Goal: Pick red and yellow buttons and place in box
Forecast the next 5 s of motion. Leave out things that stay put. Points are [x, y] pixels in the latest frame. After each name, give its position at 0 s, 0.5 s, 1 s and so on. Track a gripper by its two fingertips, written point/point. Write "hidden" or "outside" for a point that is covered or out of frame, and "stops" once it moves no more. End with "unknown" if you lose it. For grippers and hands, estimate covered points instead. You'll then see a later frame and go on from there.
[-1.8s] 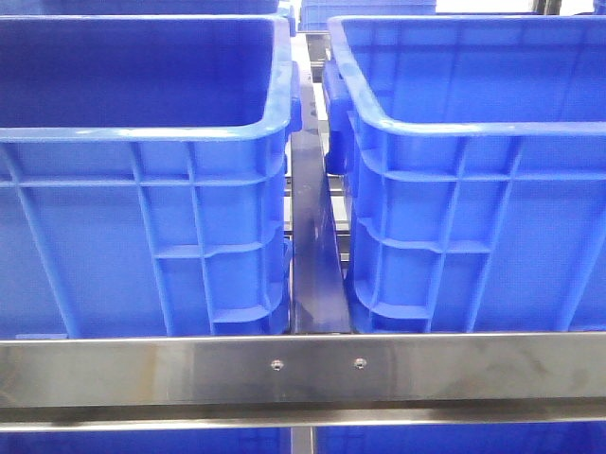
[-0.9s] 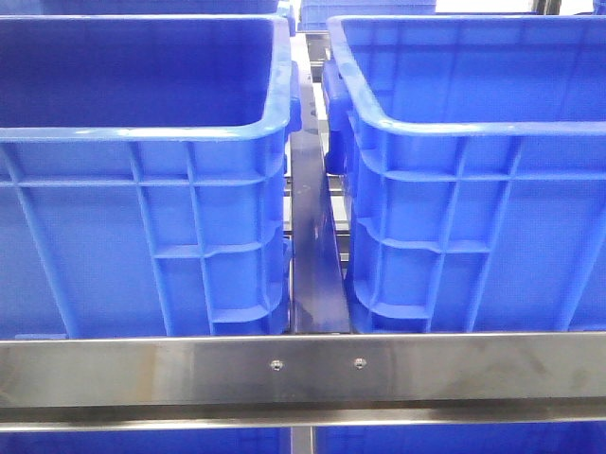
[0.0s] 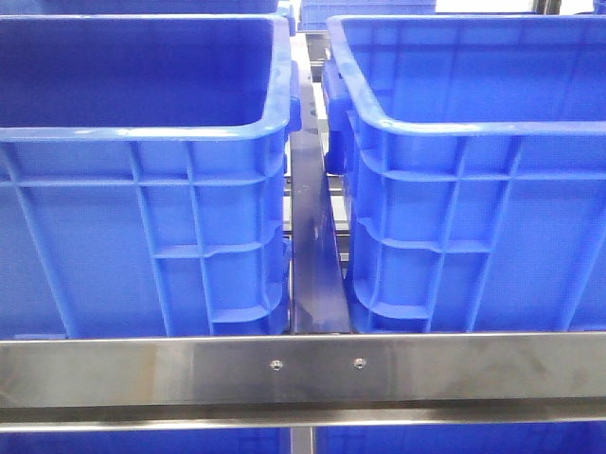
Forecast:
left gripper: outside outside outside outside [33, 113]/[0, 126] [39, 124]/[5, 135] [46, 139]/[13, 146] [40, 131]/[22, 132] [42, 78]/[29, 65] outside outside

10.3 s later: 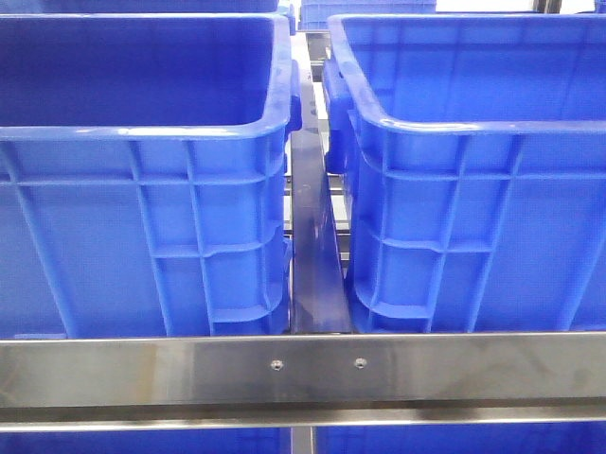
red push button: hidden hidden hidden hidden hidden [482, 73] [469, 116] [471, 131] [473, 136] hidden hidden
right gripper: outside outside outside outside outside [484, 50]/[509, 77] [469, 99]/[492, 123] [470, 111]/[498, 143] [468, 98]/[512, 159] [480, 98]/[526, 157] [493, 97]/[540, 156]

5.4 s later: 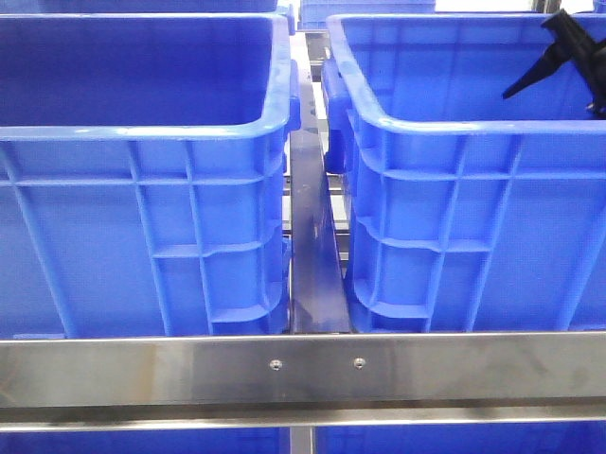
right gripper: [503, 96]/[551, 154] [498, 17]/[554, 52] outside outside outside outside outside outside outside outside outside

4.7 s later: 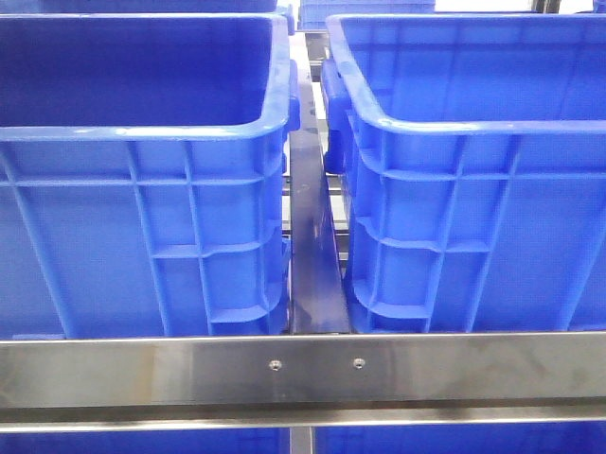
left gripper: outside outside [14, 99]/[0, 115] [22, 116]/[2, 131] [25, 121]/[3, 134] outside outside outside outside outside outside

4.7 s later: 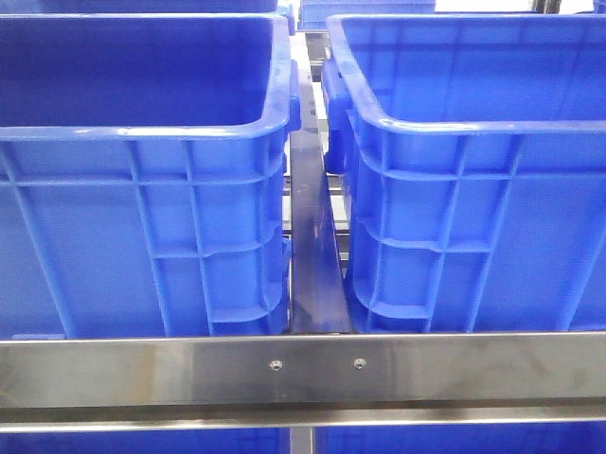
yellow push button: hidden hidden hidden hidden hidden hidden hidden hidden hidden [554, 54] [569, 88]
right gripper: outside outside outside outside outside outside outside outside outside [570, 46]/[595, 83] [569, 60]/[594, 94]

